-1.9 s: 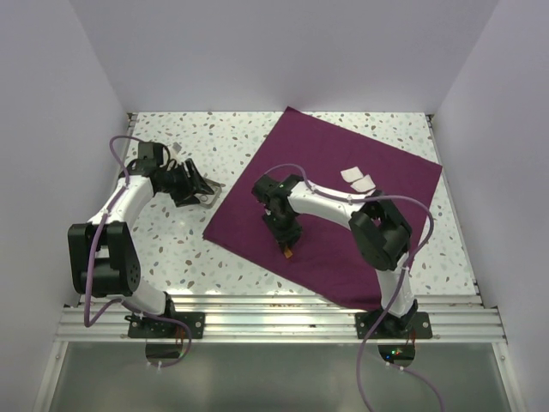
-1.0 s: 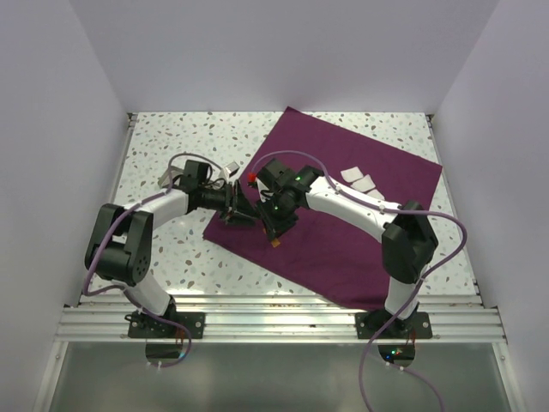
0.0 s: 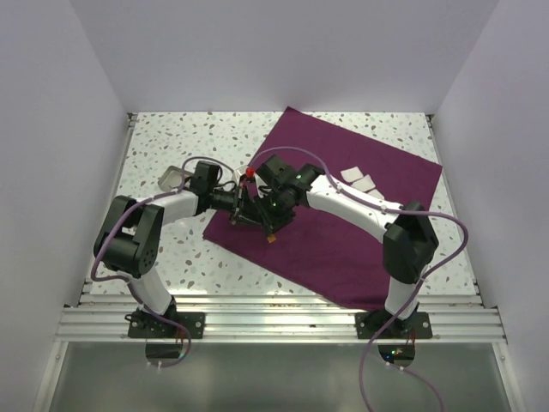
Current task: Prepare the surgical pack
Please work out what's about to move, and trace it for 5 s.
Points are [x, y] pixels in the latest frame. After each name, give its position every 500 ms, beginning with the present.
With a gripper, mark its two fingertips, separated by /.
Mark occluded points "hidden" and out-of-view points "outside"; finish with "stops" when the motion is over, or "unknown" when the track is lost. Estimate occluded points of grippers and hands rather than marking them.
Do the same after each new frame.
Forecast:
orange strip: [269, 233] [238, 198] [204, 188] stops
robot's left gripper: [267, 223]/[267, 223] [235, 191]/[235, 191] [201, 184]/[201, 184] [192, 183]/[198, 177] [198, 173]/[207, 169] [219, 181]/[227, 178] [222, 183]/[230, 180] [223, 187]/[230, 184] stops
robot's right gripper: [266, 234]/[271, 231] [283, 215]/[298, 211] [295, 207]/[311, 205] [312, 201]/[329, 202] [370, 186]/[383, 194] [392, 204]/[404, 214] [385, 203]/[401, 212] [386, 200]/[400, 205] [392, 208]/[398, 216] stops

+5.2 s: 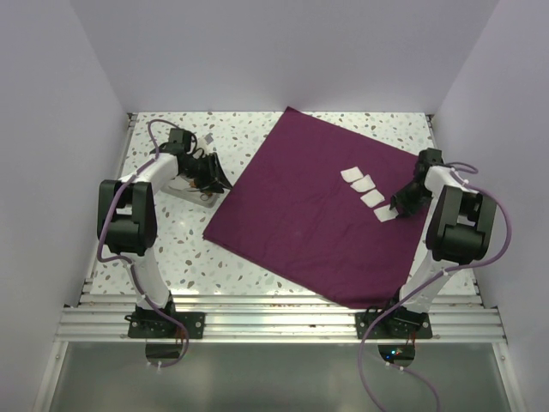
white gauze pad: [386, 213] [386, 213] [386, 212] [386, 211] [384, 204] [374, 187] [366, 185] stops
robot's right gripper: [392, 209]/[397, 215] [392, 212]/[398, 218] [392, 212]/[397, 218] [394, 213]/[396, 215] [392, 200]/[393, 200] [379, 187]/[379, 187] [374, 189]/[374, 189] [375, 183]/[375, 183] [370, 185]/[370, 185] [374, 179]/[374, 179] [370, 182]/[370, 182]

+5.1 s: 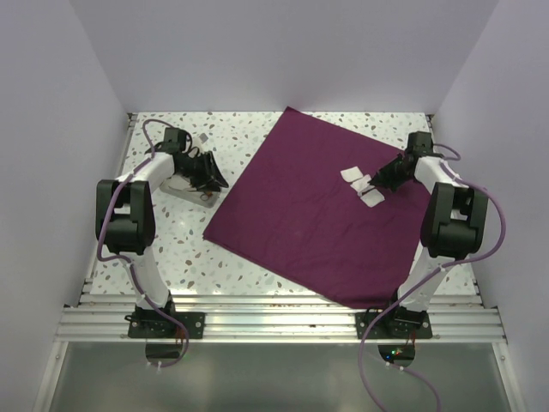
white gauze pad: [365, 187] [367, 185] [370, 195] [371, 197] [371, 197] [372, 197] [372, 197] [372, 197] [372, 196] [371, 194] [369, 191]
robot's right gripper: [370, 183]/[370, 183] [376, 187]/[376, 187] [379, 198]/[379, 198] [380, 198]/[380, 199] [377, 193]/[383, 200] [376, 198]/[382, 205] [373, 197]/[379, 202] [373, 198]/[379, 203] [376, 200]/[378, 202] [377, 198]/[377, 198] [376, 198]/[376, 198]

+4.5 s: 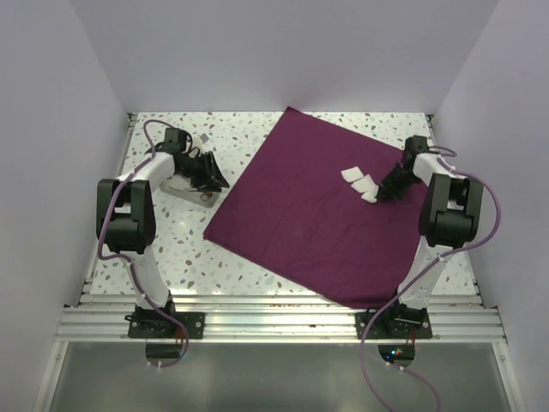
white gauze pad: [371, 194] [369, 190] [358, 185] [309, 177] [282, 185] [264, 181] [235, 175] [200, 176] [178, 179] [175, 183] [172, 186]
white gauze pad: [371, 196] [369, 192] [358, 187] [309, 178] [282, 186] [264, 182] [235, 176] [200, 176] [178, 180] [175, 184] [172, 187]
robot's left gripper: [222, 189]/[229, 186] [222, 188]/[229, 185] [228, 188]/[235, 182] [258, 190]/[264, 182] [271, 192]/[276, 185] [277, 188]/[277, 187] [234, 172]/[234, 172] [185, 175]/[185, 175] [174, 175]/[174, 175] [170, 186]/[179, 171] [169, 184]/[181, 168]
robot's right gripper: [377, 198]/[377, 198] [376, 198]/[376, 198] [369, 190]/[369, 190] [312, 177]/[312, 177] [289, 186]/[289, 186] [284, 186]/[284, 186] [290, 178]/[305, 180] [302, 177]/[319, 181] [310, 177]/[326, 183] [316, 176]/[332, 183] [347, 171]/[361, 182]

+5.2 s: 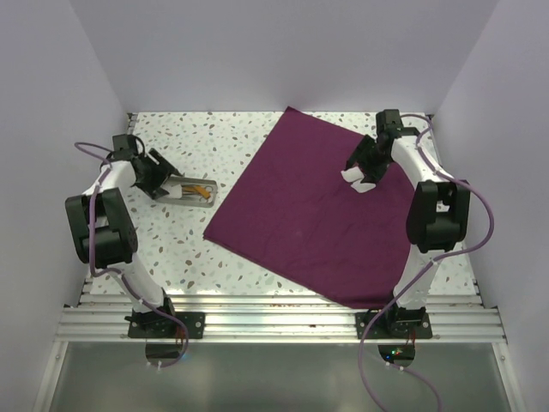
white gauze pad: [363, 184] [363, 184] [363, 184] [363, 184] [362, 182] [362, 181] [360, 171] [346, 159] [346, 166] [348, 168] [349, 171]
robot's left gripper: [169, 191]/[180, 175] [180, 164]/[191, 156] [218, 165]/[227, 160] [219, 166]/[227, 161] [219, 166]/[228, 161] [220, 168]/[229, 163] stops
robot's right gripper: [347, 170]/[361, 181] [362, 174]/[372, 182] [369, 185]/[374, 188] [369, 183]/[375, 187] [372, 184]/[372, 184] [372, 183]/[372, 183] [367, 167]/[367, 167] [353, 156]/[353, 156] [355, 167]/[355, 167] [359, 170]/[359, 170] [359, 174]/[360, 174]

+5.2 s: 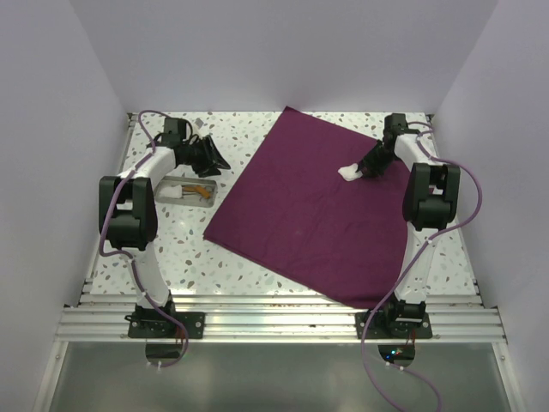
white gauze pad: [349, 172] [349, 172] [347, 171] [347, 169] [346, 170] [309, 180] [293, 188] [280, 194] [268, 195] [244, 184] [193, 176]
white gauze pad: [351, 173] [351, 173] [349, 172] [348, 170] [347, 172] [310, 181] [294, 189] [281, 195] [269, 196] [245, 185] [194, 177]
robot's left gripper: [222, 172]/[230, 167] [222, 172]/[230, 167] [222, 172]/[230, 167] [222, 172]/[230, 167] [225, 178]/[237, 169] [241, 176]/[253, 172] [263, 193]/[267, 199] [270, 194]/[269, 205] [273, 196]/[272, 198] [237, 174]/[237, 174] [190, 180]/[190, 180]
robot's right gripper: [358, 172]/[362, 176] [357, 173]/[362, 178] [356, 172]/[359, 175] [357, 172]/[357, 172] [355, 172]/[355, 172] [314, 173]/[314, 173] [287, 189]/[287, 189] [279, 188]/[279, 188] [276, 189]/[276, 189] [280, 174]/[298, 177] [294, 186]/[313, 189]

